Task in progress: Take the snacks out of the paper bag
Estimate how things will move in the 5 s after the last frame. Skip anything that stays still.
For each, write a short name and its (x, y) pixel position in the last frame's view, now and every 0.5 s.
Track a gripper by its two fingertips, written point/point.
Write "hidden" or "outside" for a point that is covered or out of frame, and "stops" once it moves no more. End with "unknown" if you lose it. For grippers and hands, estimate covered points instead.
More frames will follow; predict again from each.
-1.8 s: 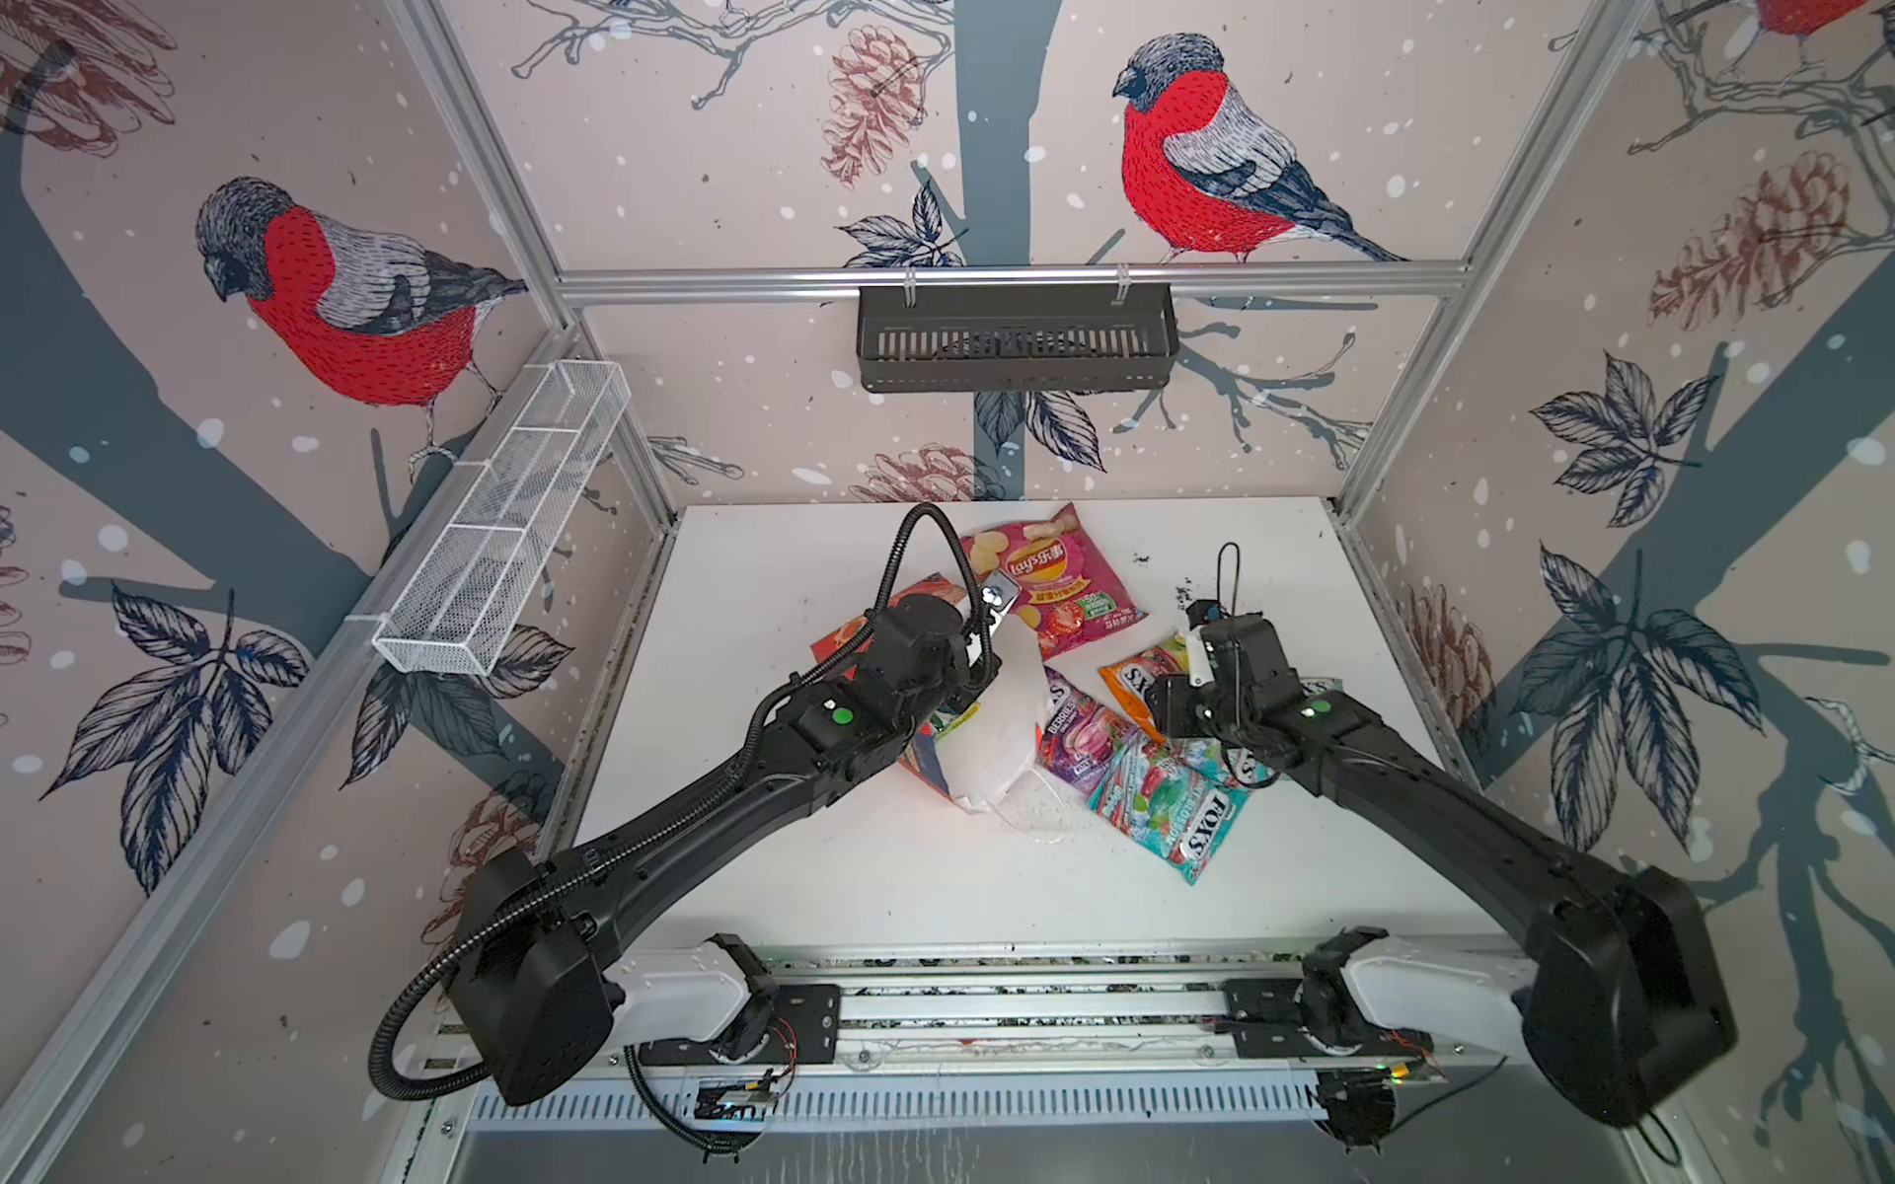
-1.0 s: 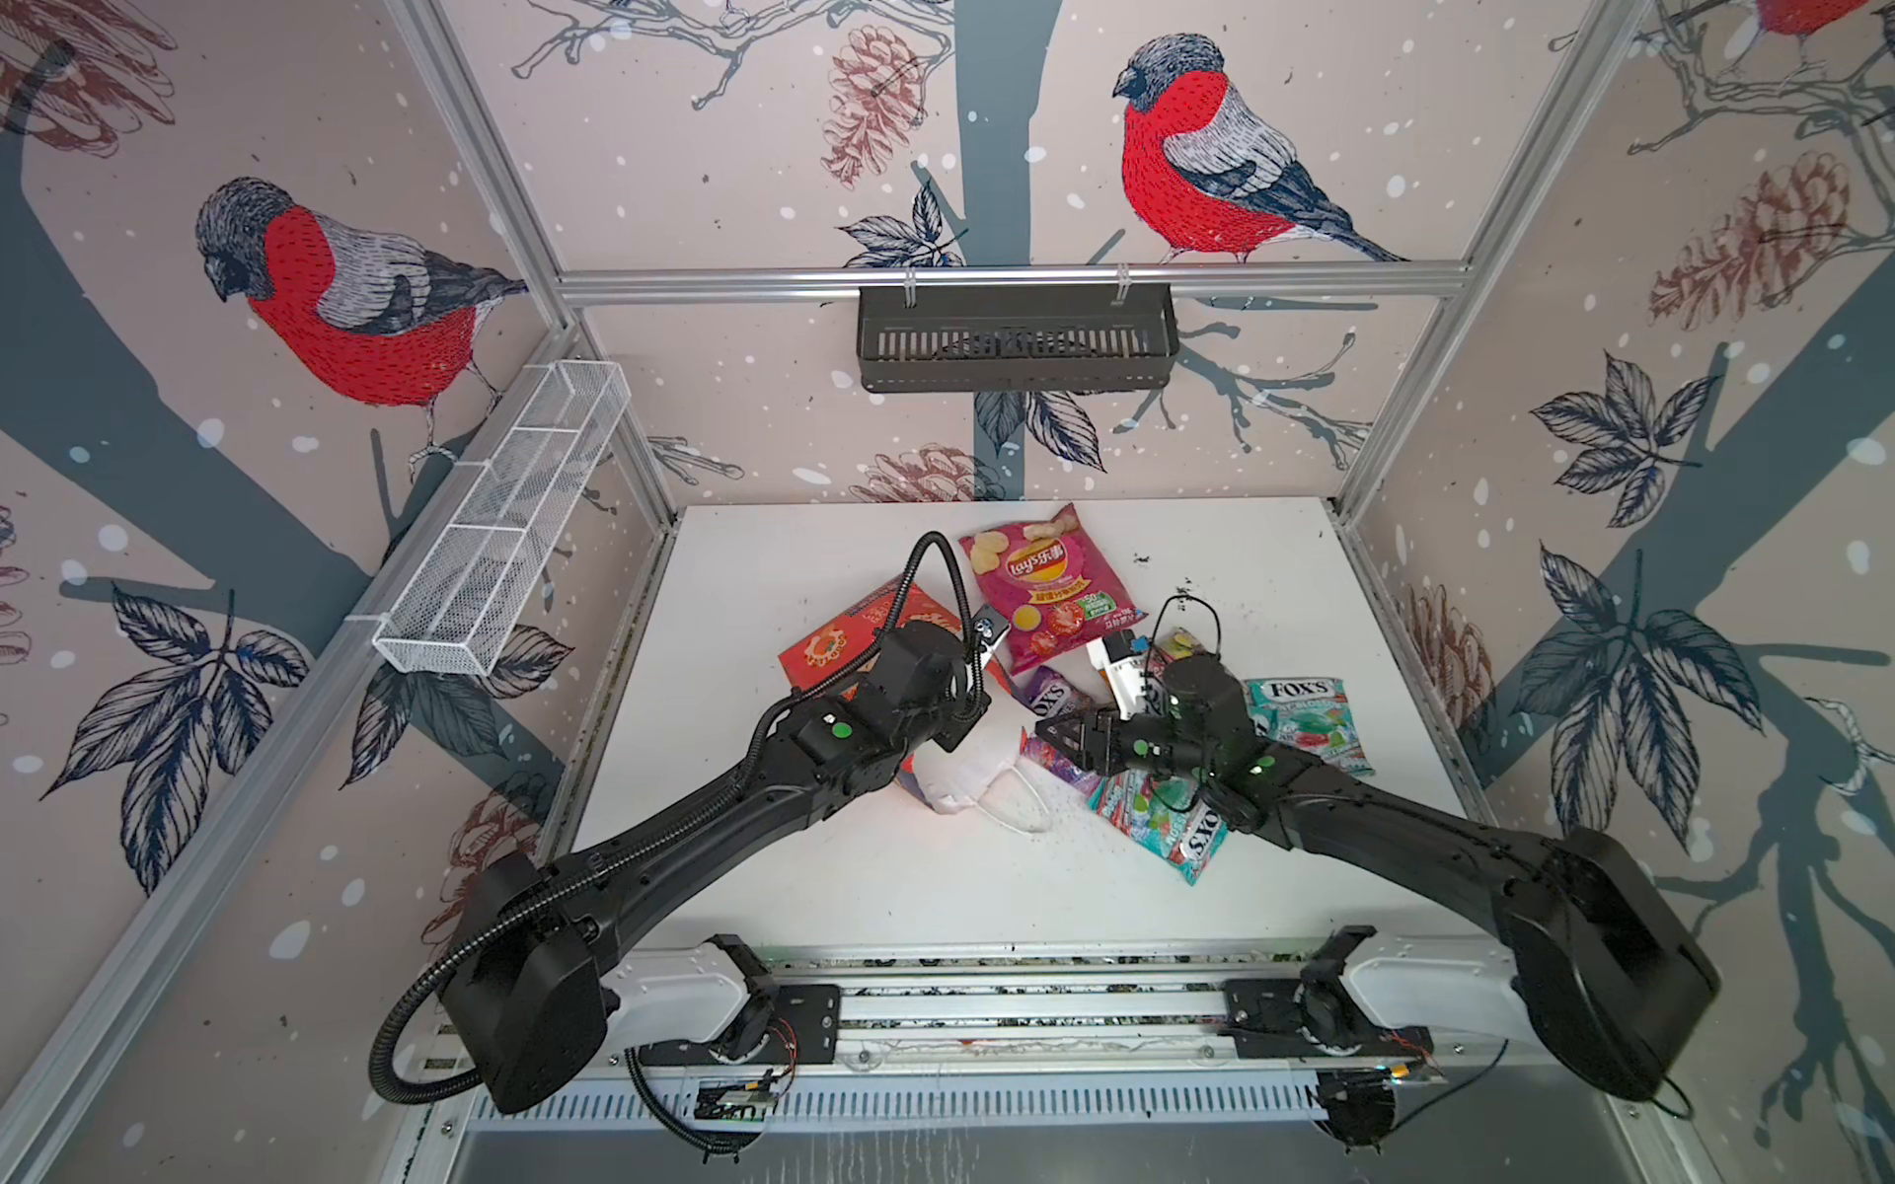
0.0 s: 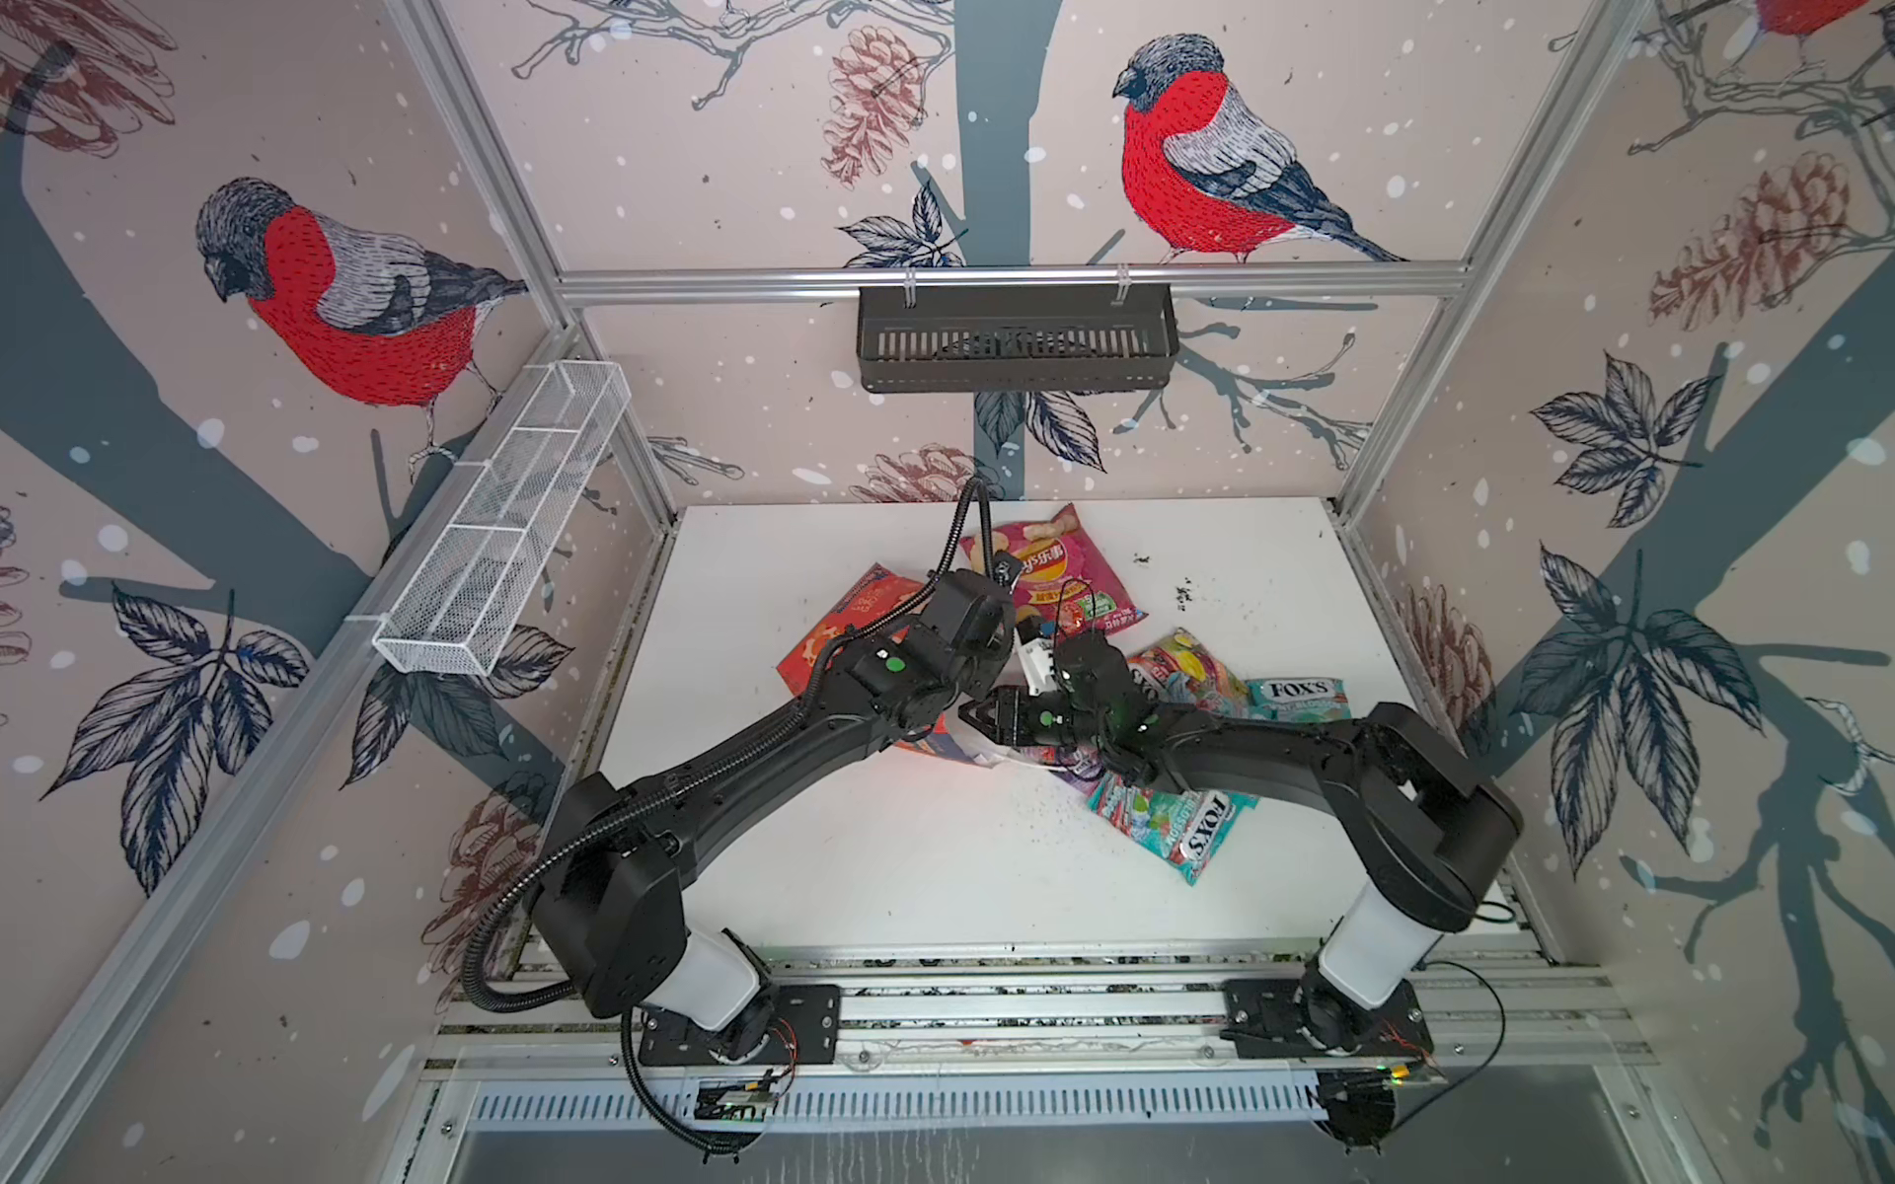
green snack packet: hidden hidden hidden hidden hidden hidden hidden hidden (956, 684) (969, 689) (1002, 675)
right gripper: (962, 707)/(968, 731) (955, 709)/(961, 733) (947, 710)/(953, 734) (927, 691)/(933, 721) (929, 674)/(935, 703) (927, 667)/(933, 694) (935, 674)/(938, 688) (943, 677)/(946, 689) (964, 685)/(967, 697) (983, 679)/(986, 691) (1020, 673)/(1023, 685)

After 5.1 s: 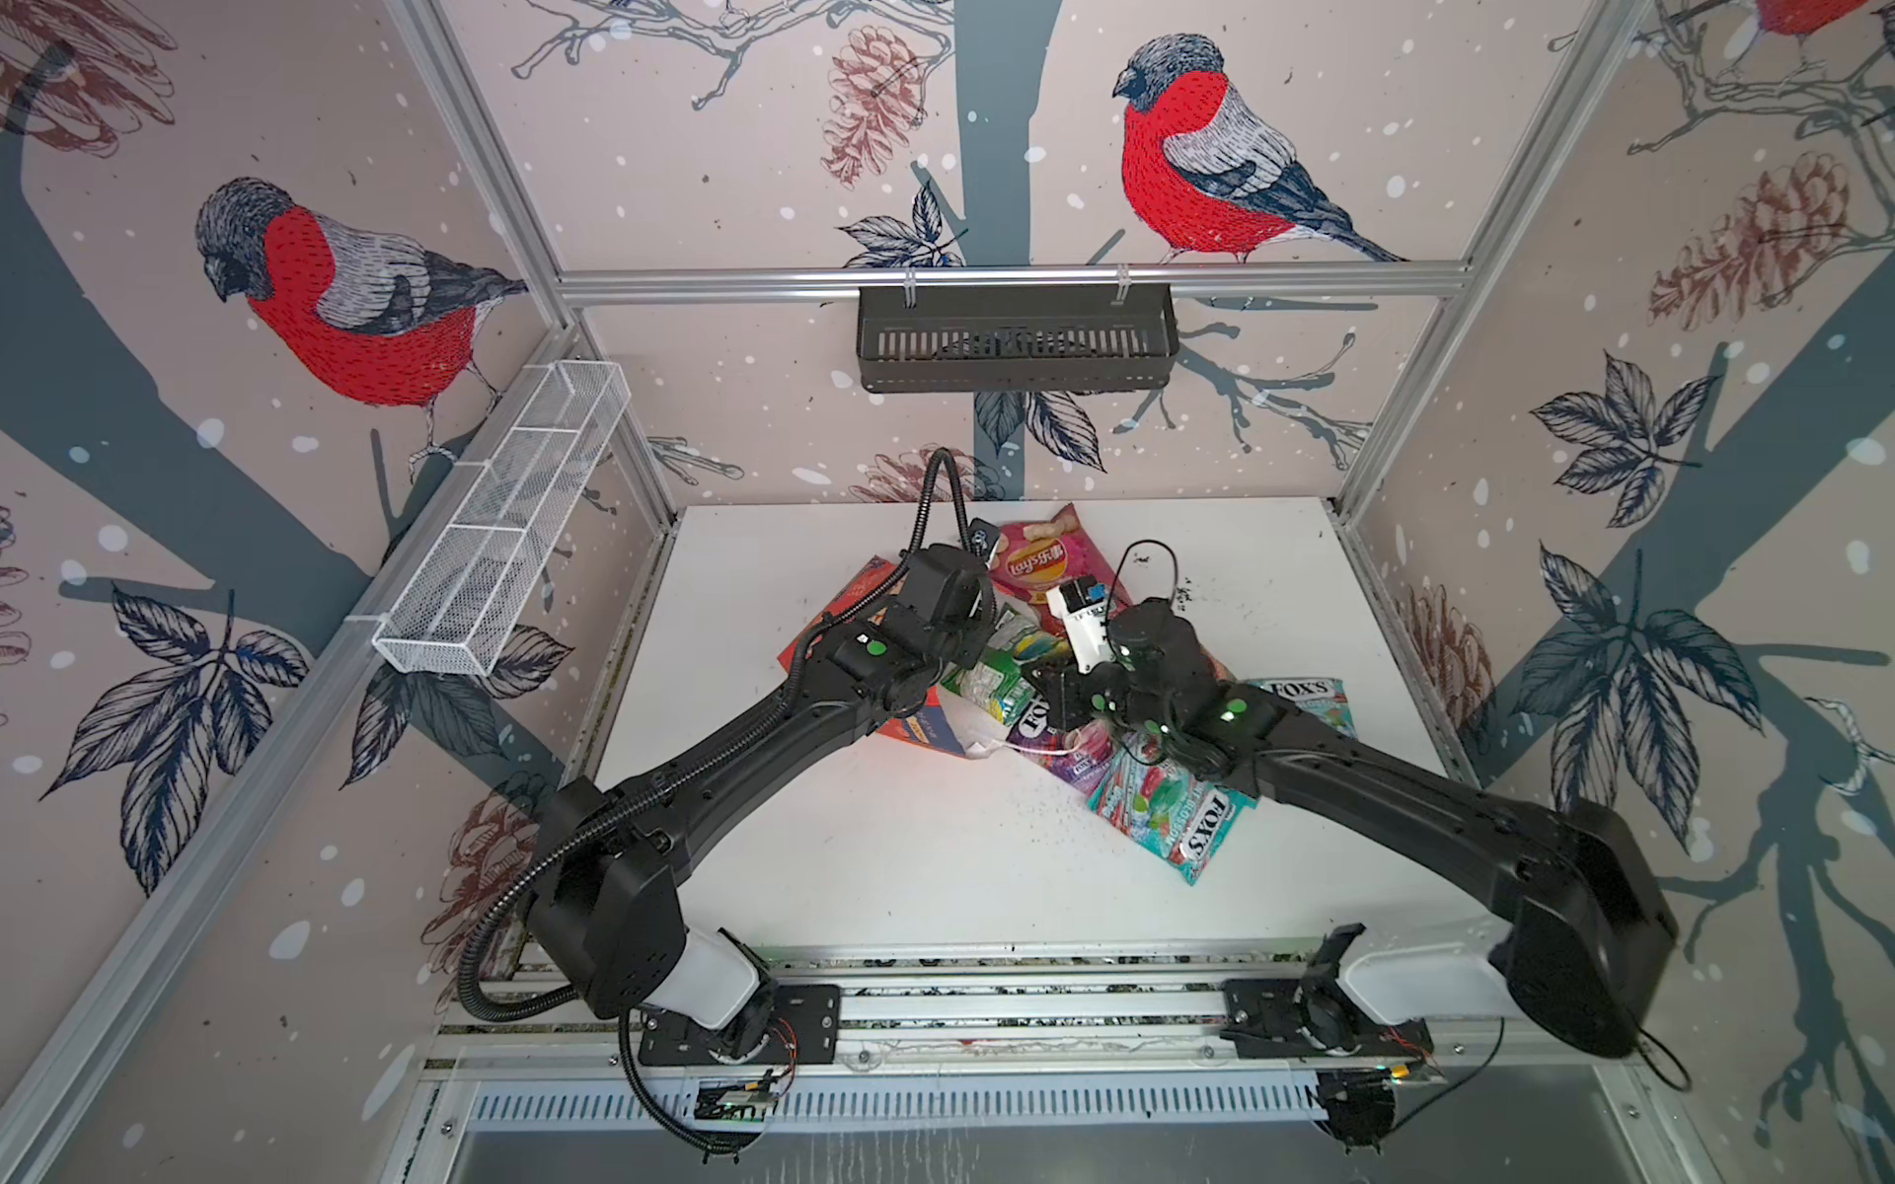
red paper bag: (897, 657) (921, 672) (936, 695) (914, 680) stops
green snack packet: (1010, 672) (1116, 628) (1155, 638) (1153, 642) (1149, 639) (1167, 638) (1185, 637) (1193, 634) (1184, 628) stops
left gripper: (977, 613)/(986, 607) (962, 633)/(971, 628) (928, 696)/(937, 690) (922, 683)/(931, 677) (926, 631)/(935, 625) (923, 634)/(932, 628) (920, 637)/(929, 632) (918, 640)/(927, 634) (918, 641)/(927, 635) (909, 629)/(918, 623) (900, 620)/(909, 614)
right gripper: (1027, 672)/(1030, 684) (1140, 636)/(1137, 645) (1163, 631)/(1160, 640) (1156, 633)/(1153, 642) (1152, 631)/(1149, 639) (1165, 632)/(1167, 639) (1179, 633)/(1185, 639) (1180, 630)/(1188, 638) (1170, 623)/(1175, 640) (1139, 665)/(1135, 691) (1074, 704)/(1067, 726)

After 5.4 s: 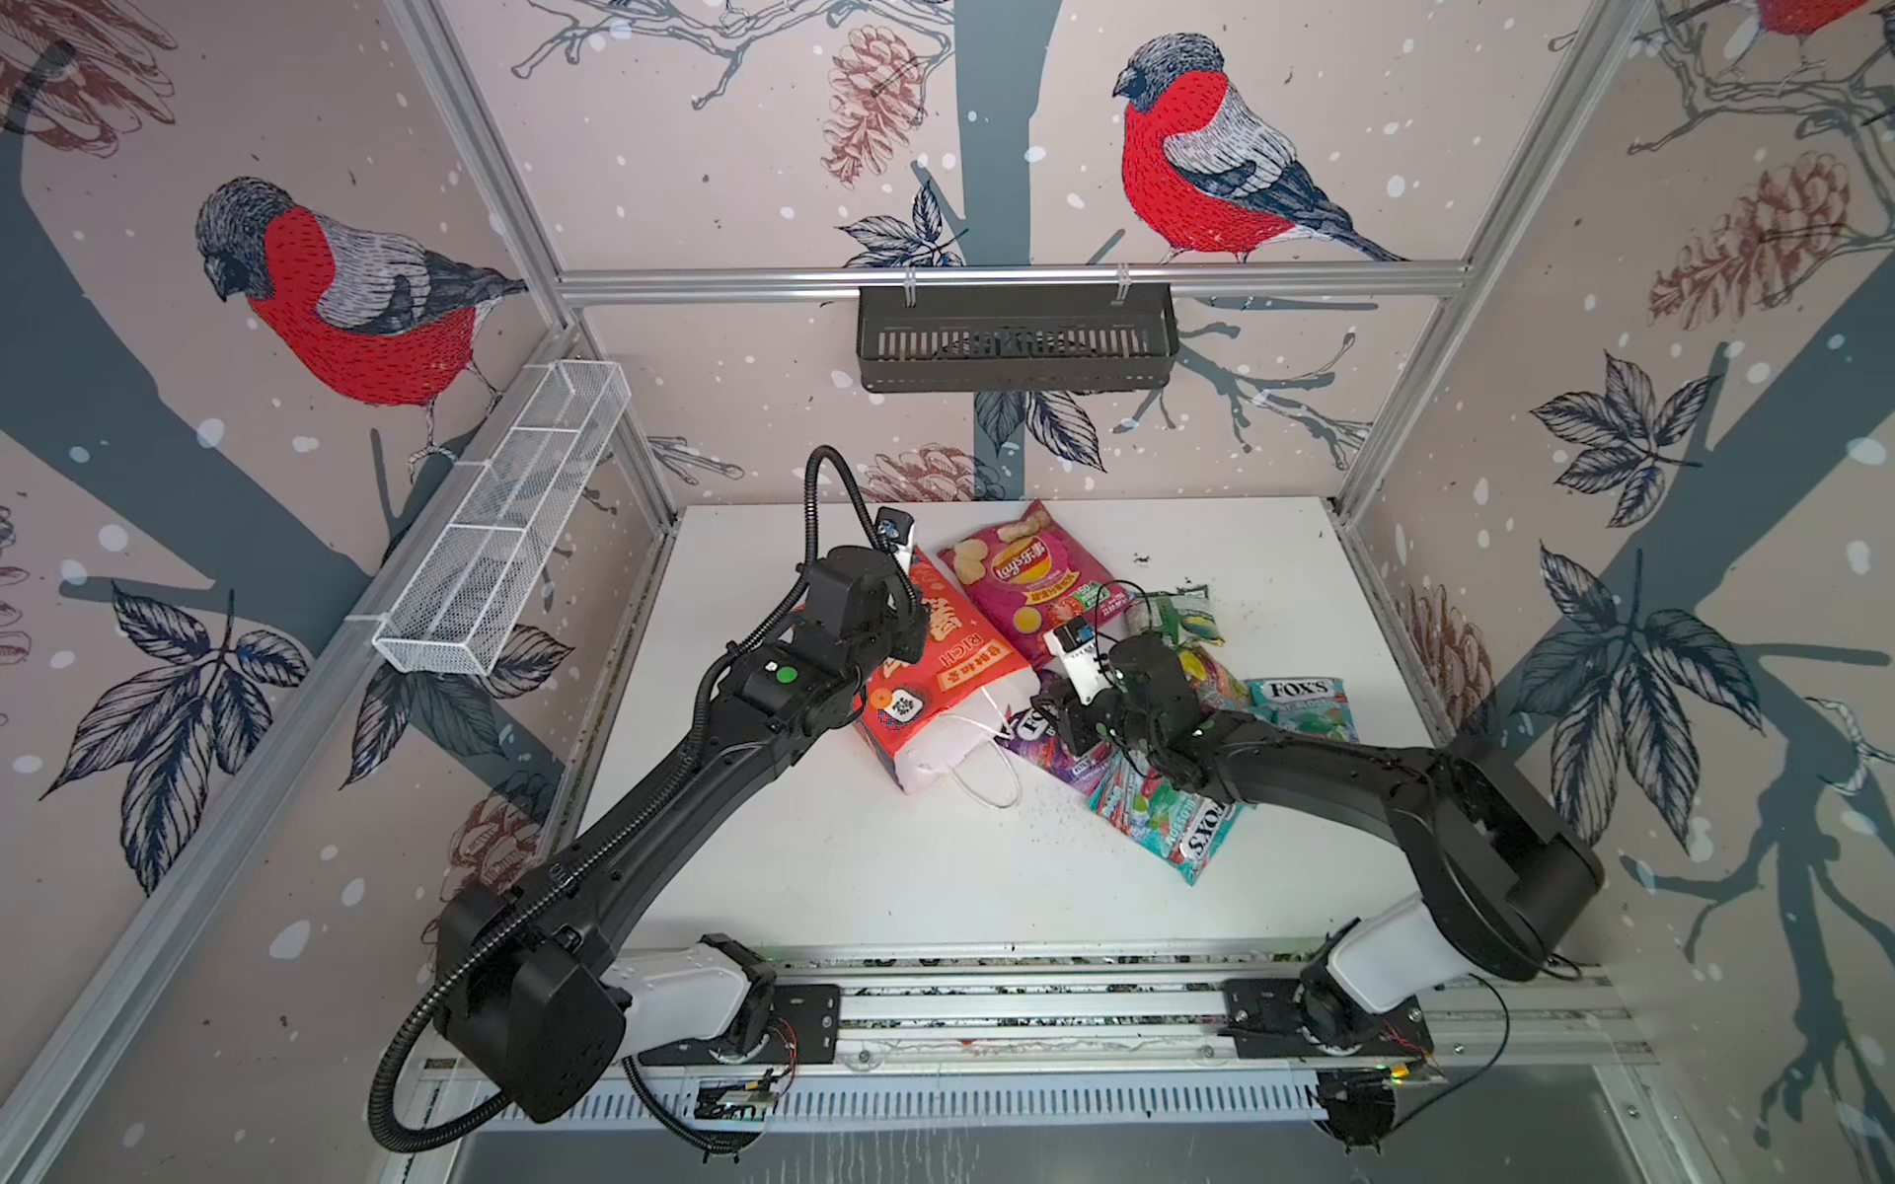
red paper bag: (924, 672) (924, 672) (927, 669) (944, 654) (971, 657) (944, 672) (921, 639) (929, 636) stops
left gripper: (900, 619)/(909, 613) (900, 619)/(909, 613) (897, 622)/(906, 616) (894, 622)/(903, 616) (873, 622)/(885, 616) (850, 636)/(864, 625) (820, 642)/(841, 628) (819, 631)/(842, 619) (818, 620)/(843, 610) (802, 621)/(832, 612) (776, 629)/(812, 620)
right gripper: (1042, 696)/(1036, 719) (1033, 681)/(1030, 702) (1030, 669)/(1033, 678) (1022, 619)/(1024, 628) (1027, 628)/(1030, 636) (959, 657)/(962, 666) (936, 622)/(939, 630) (948, 578)/(940, 600) (960, 535)/(941, 569) (1050, 549)/(1043, 581) (1192, 600)/(1211, 621)

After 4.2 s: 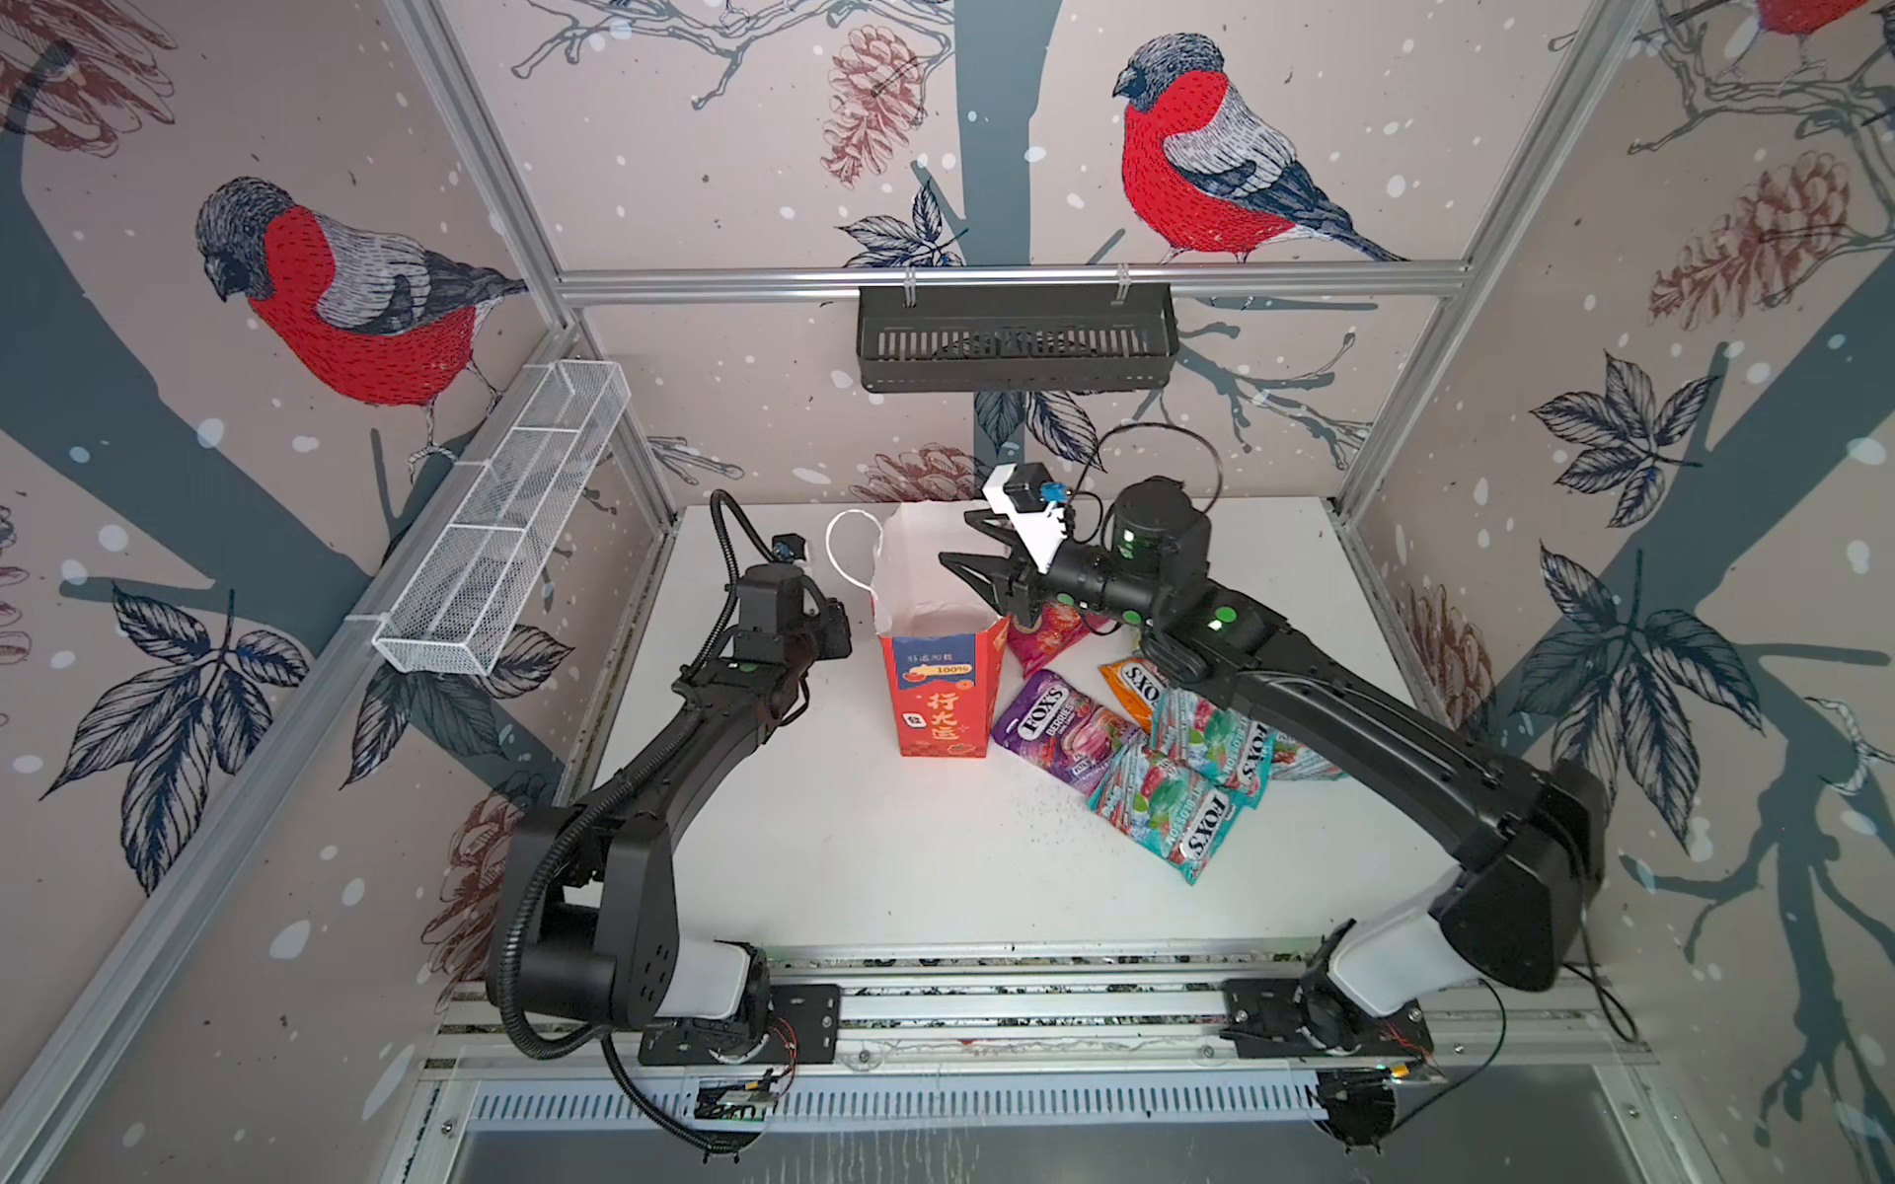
left gripper: (817, 616)/(844, 607) (792, 624)/(824, 615) (766, 632)/(803, 623) (763, 644)/(803, 636) (765, 657)/(807, 649) stops
right gripper: (965, 518)/(942, 556) (1107, 569)/(1110, 597) (1248, 620)/(1278, 637) (1281, 638)/(1318, 654) (1287, 646)/(1326, 665) (1293, 655)/(1334, 676) (1281, 653)/(1322, 673) stops

